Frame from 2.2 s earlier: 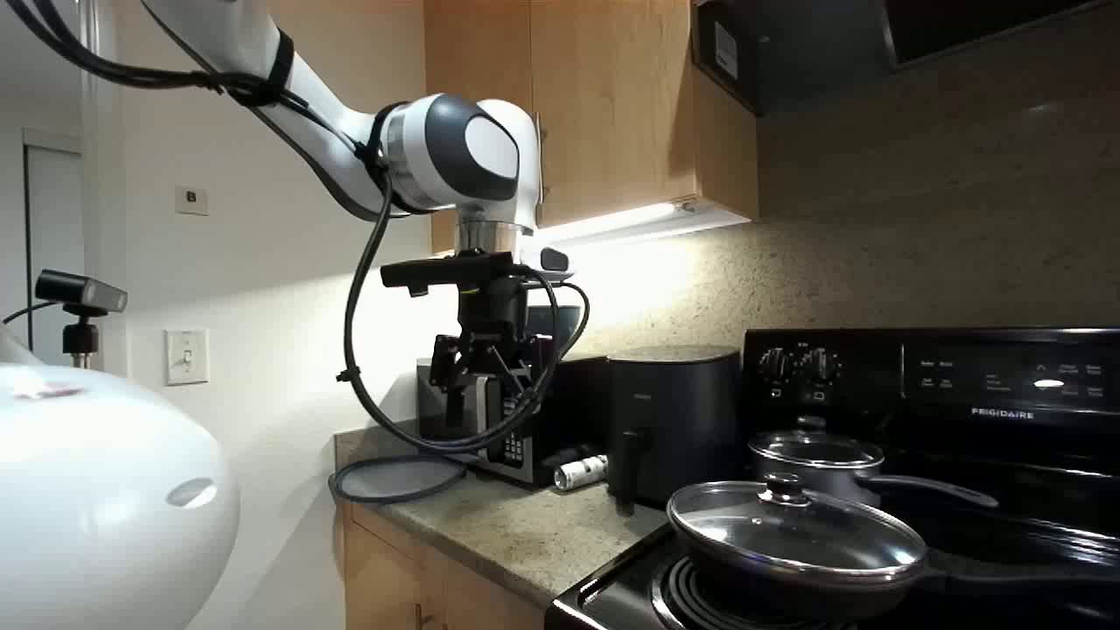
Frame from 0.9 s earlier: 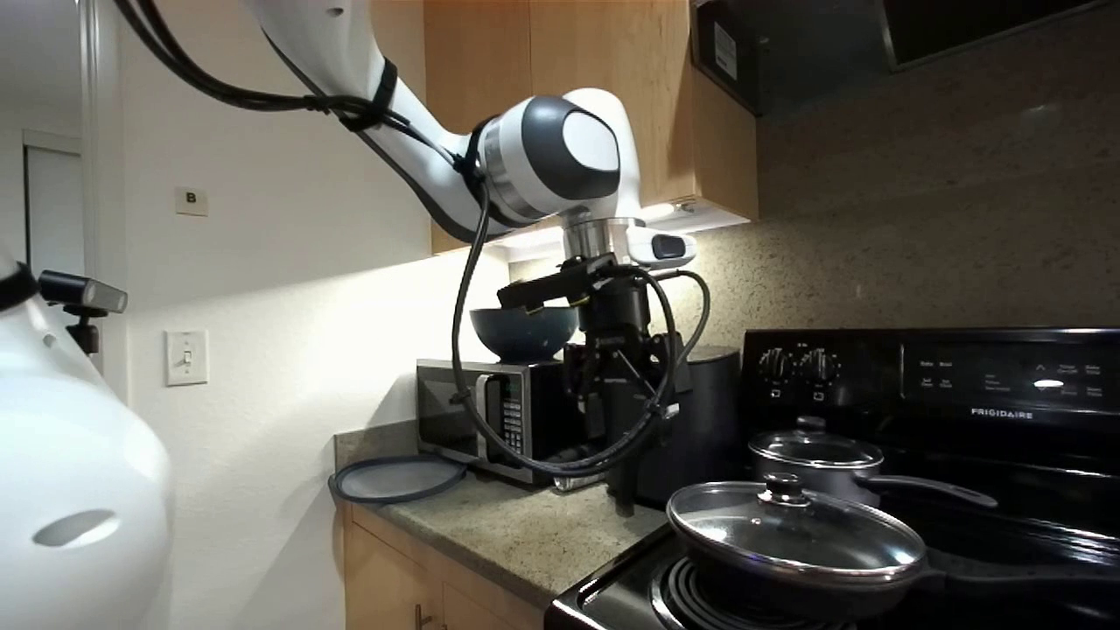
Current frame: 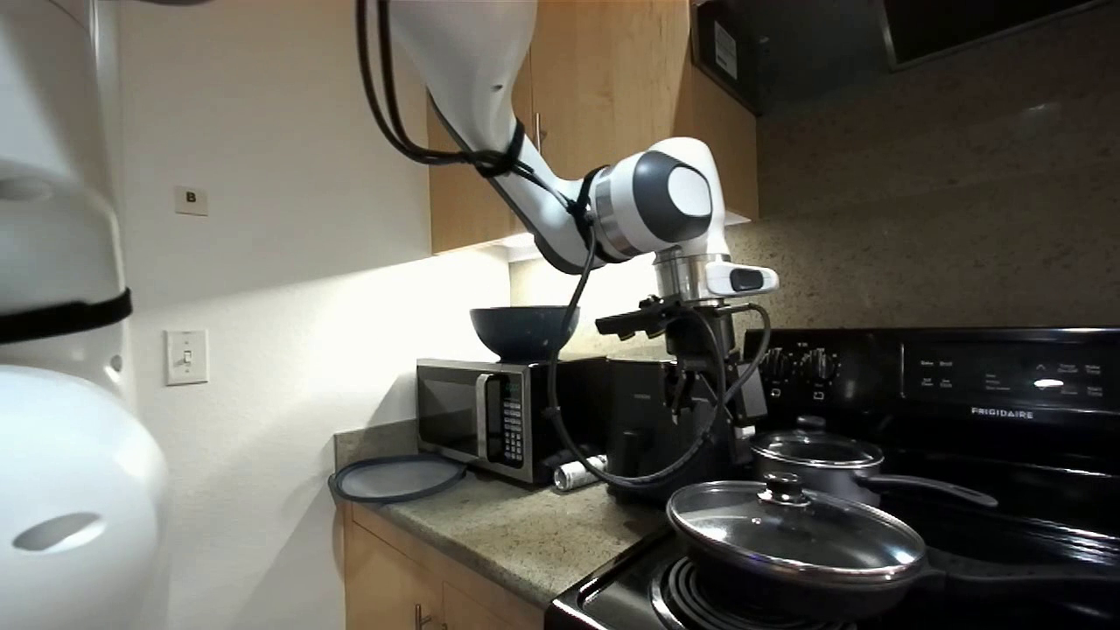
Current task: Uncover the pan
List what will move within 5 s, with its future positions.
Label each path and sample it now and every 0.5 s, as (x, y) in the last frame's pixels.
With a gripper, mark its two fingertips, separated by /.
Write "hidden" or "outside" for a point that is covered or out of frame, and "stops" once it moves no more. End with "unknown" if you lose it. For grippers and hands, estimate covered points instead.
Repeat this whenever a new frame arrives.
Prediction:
large glass lid with black knob: (795, 529) (795, 529) (795, 529) (795, 529) (797, 528) (801, 524) (799, 512) (738, 438) (684, 401) (649, 381) (618, 362)
gripper: (739, 460)/(690, 447) (760, 470)/(710, 457) (795, 478)/(745, 465) (808, 487)/(757, 474) (812, 498)/(762, 486) (811, 496)/(779, 489) (812, 493)/(781, 486) (751, 412)/(723, 410) (684, 369)/(658, 370) (678, 376)/(652, 377) (625, 341)/(602, 346)

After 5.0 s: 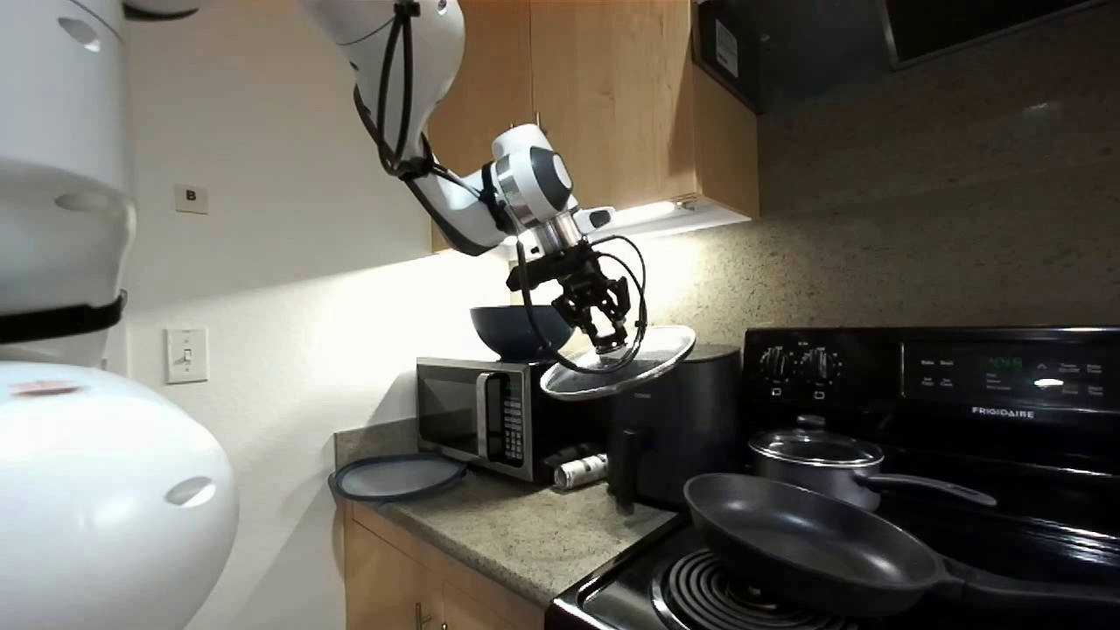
large glass lid with black knob: (618, 362) (613, 367) (625, 342) (635, 326) (644, 326) (654, 314) (659, 324) (664, 336) (669, 347) stops
gripper: (625, 341)/(602, 346) (618, 350)/(596, 354) (633, 317)/(615, 319) (633, 309)/(616, 310) (643, 310)/(629, 309) (652, 298)/(640, 294) (656, 316)/(645, 312) (668, 319)/(657, 315) (678, 332)/(668, 328) (679, 332)/(669, 329) (676, 327)/(659, 321)

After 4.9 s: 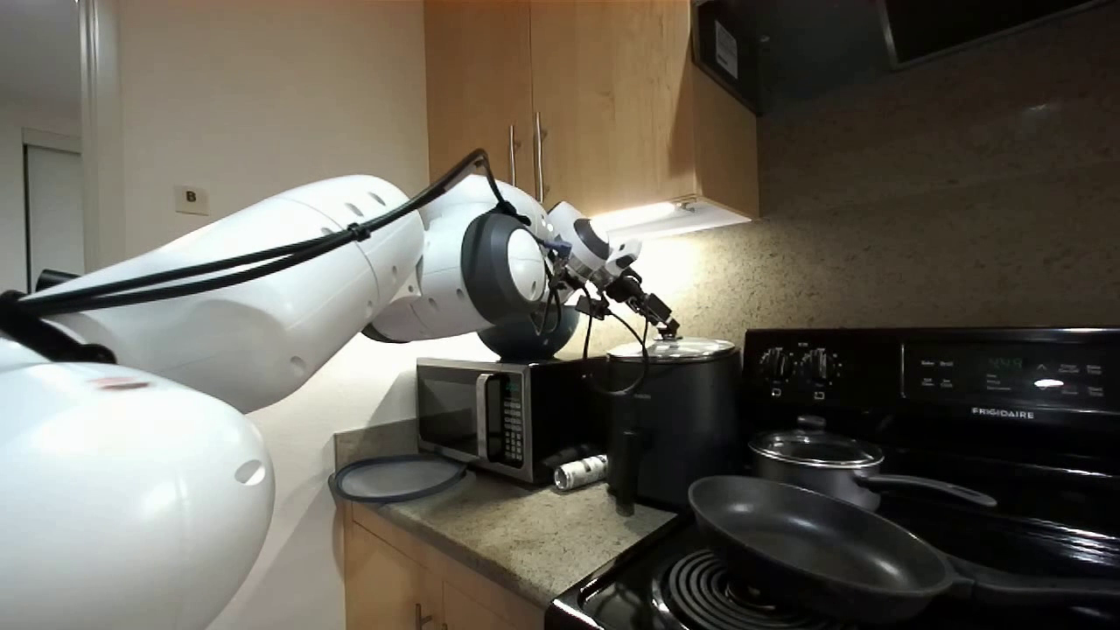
gripper: (677, 328)/(660, 323) (660, 320)/(642, 317) (650, 304)/(633, 313) (650, 307)/(633, 316) (662, 342)/(648, 356) (665, 349)/(652, 363) (650, 341)/(642, 354) (624, 352)/(625, 365) (625, 356)/(627, 371) (594, 373)/(609, 386) (580, 387)/(602, 396)

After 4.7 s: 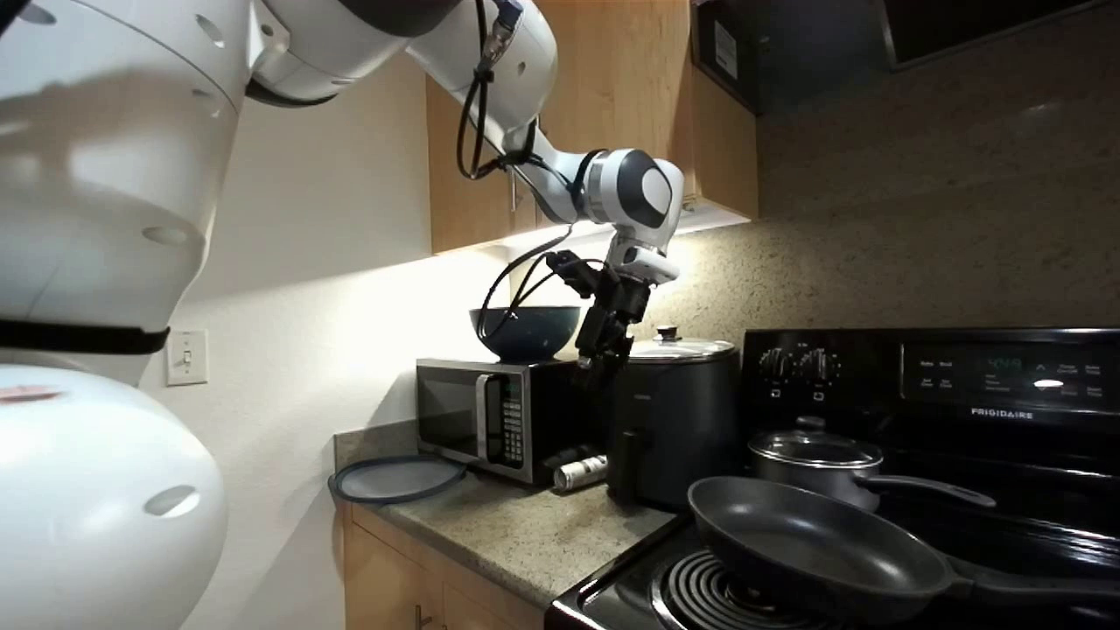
gripper: (582, 387)/(604, 396) (582, 394)/(604, 403) (618, 462)/(642, 471) (664, 493)/(691, 501) (698, 477)/(700, 484) (713, 478)/(706, 483) (764, 499)/(731, 499) (772, 458)/(746, 459) (747, 428)/(720, 430) (736, 457)/(693, 459) (733, 475)/(690, 476)

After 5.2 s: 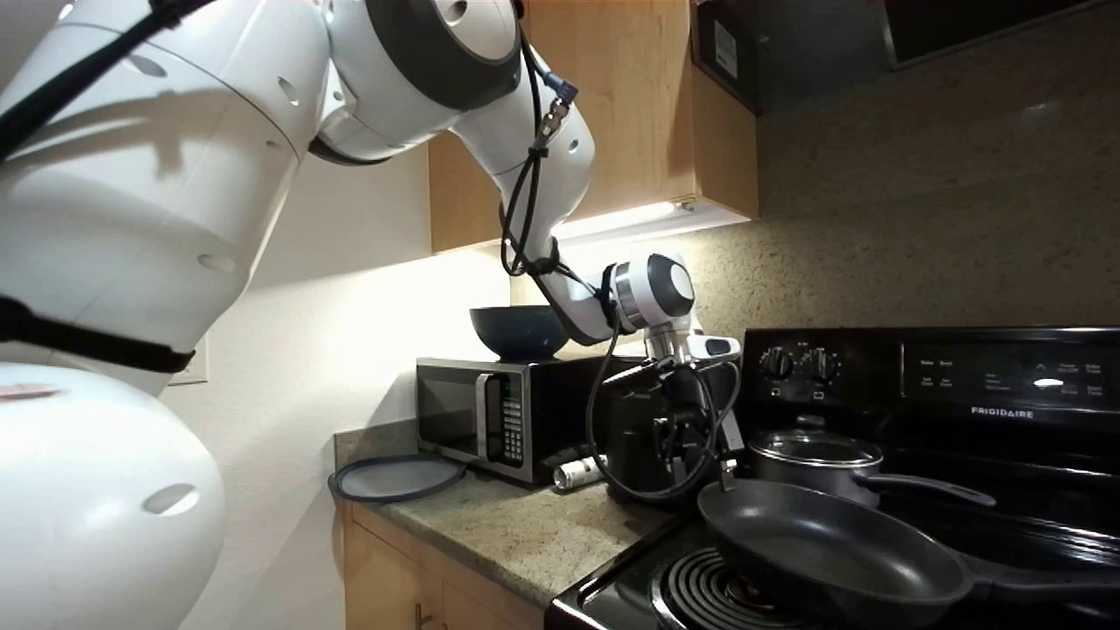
black frying pan: (851, 556) (850, 556) (845, 556) (829, 557) (791, 536) (764, 522) (751, 520) (659, 487) (621, 492) (607, 491) (586, 490)
gripper: (729, 492)/(687, 491) (722, 509)/(688, 509) (716, 506)/(703, 506) (713, 504)/(709, 504) (683, 484)/(679, 485) (647, 467)/(644, 468) (645, 468)/(641, 470) (569, 449)/(566, 451) (543, 447)/(540, 449) (532, 454)/(529, 457) (504, 455)/(501, 458)

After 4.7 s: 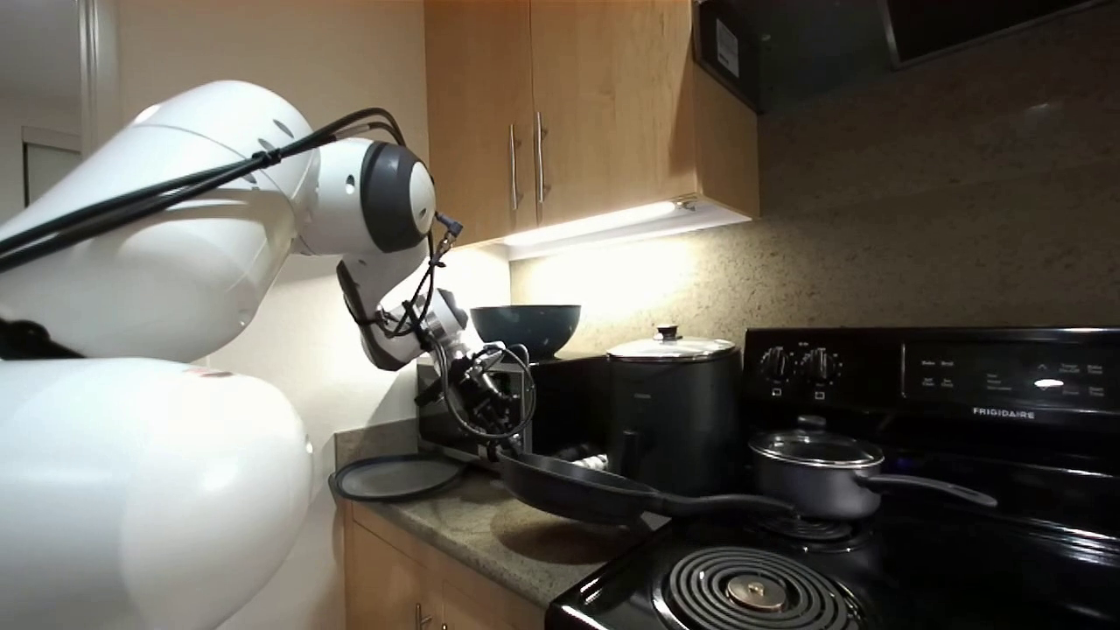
black frying pan: (599, 490) (580, 490) (573, 496) (566, 503) stops
gripper: (521, 456)/(518, 458) (502, 457)/(500, 459) (502, 458)/(499, 461) (493, 482)/(490, 484) (489, 489)/(486, 491) (498, 490)/(479, 503) (490, 417)/(460, 443) (480, 390)/(451, 418) (493, 382)/(469, 412) (524, 385)/(511, 415) (523, 392)/(513, 421)

